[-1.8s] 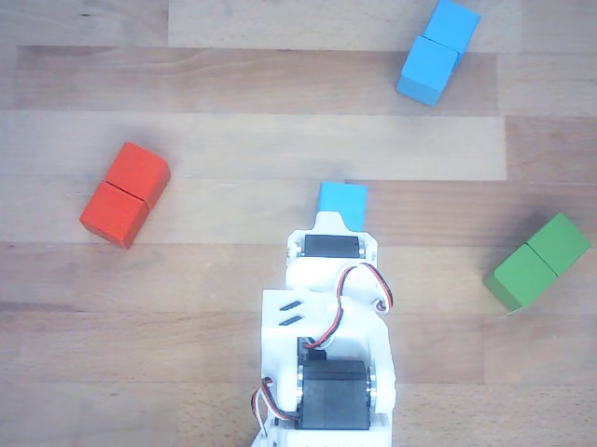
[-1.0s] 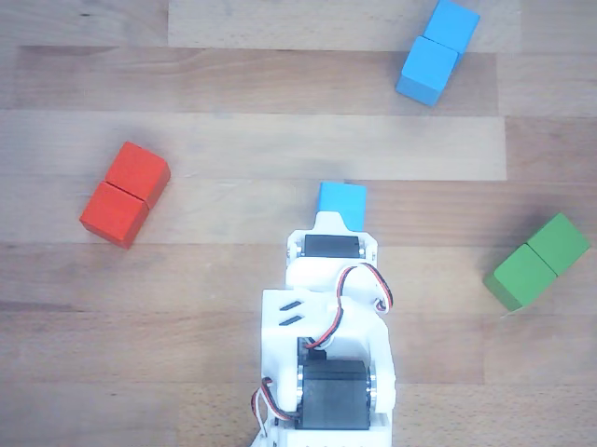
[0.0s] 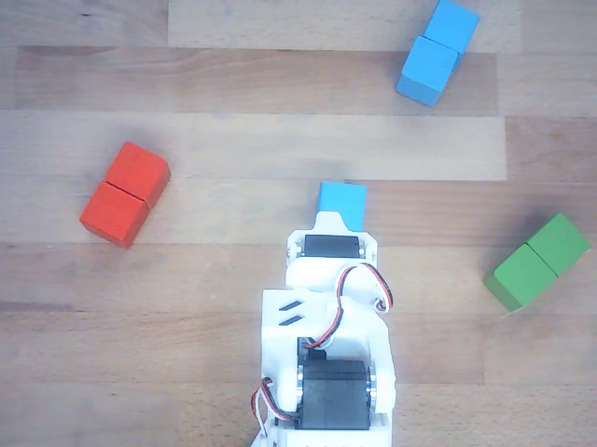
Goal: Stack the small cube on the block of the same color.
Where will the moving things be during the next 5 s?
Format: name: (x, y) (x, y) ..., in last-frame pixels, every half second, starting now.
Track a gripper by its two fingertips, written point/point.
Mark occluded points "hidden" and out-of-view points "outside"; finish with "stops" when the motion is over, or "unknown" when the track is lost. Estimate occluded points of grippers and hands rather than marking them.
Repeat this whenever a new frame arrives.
white robot gripper: (328, 218)/(329, 235) (328, 220)/(329, 237) (338, 168)/(338, 184) (335, 186)/(335, 206) (339, 176)/(337, 217) (347, 148)/(342, 222) (354, 119)/(347, 227) (348, 138)/(344, 230) (343, 164)/(342, 231) (343, 185)/(342, 229) (354, 143)/(352, 187)

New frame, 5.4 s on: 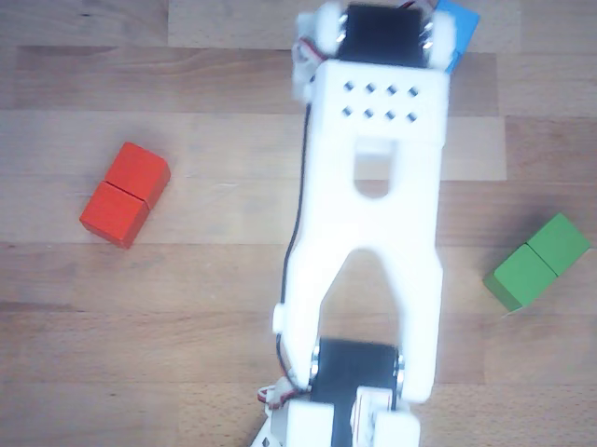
white robot gripper: (375, 65)/(371, 110) (397, 54)/(392, 100) (420, 43)/(414, 90) (442, 33)/(435, 80) (466, 15)/(453, 82) (526, 21)/(505, 95) (558, 44)/(530, 115) (478, 86)/(461, 147) (357, 171)/(358, 204) (317, 216)/(321, 235) (319, 227)/(321, 245)

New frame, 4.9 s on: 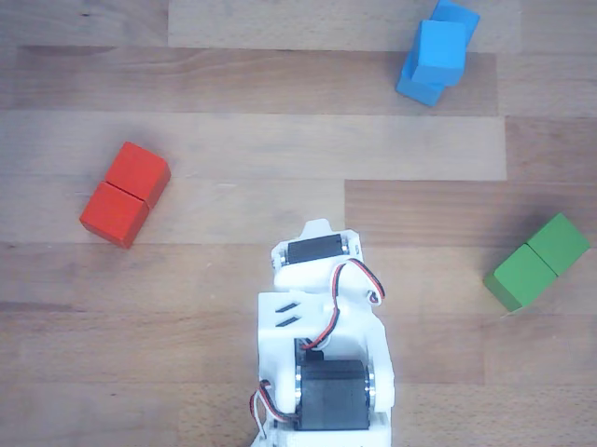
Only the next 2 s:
white robot gripper: (317, 226)/(320, 244) (326, 230)/(327, 247) (335, 233)/(335, 250) (339, 235)/(338, 251) (340, 235)/(340, 251)

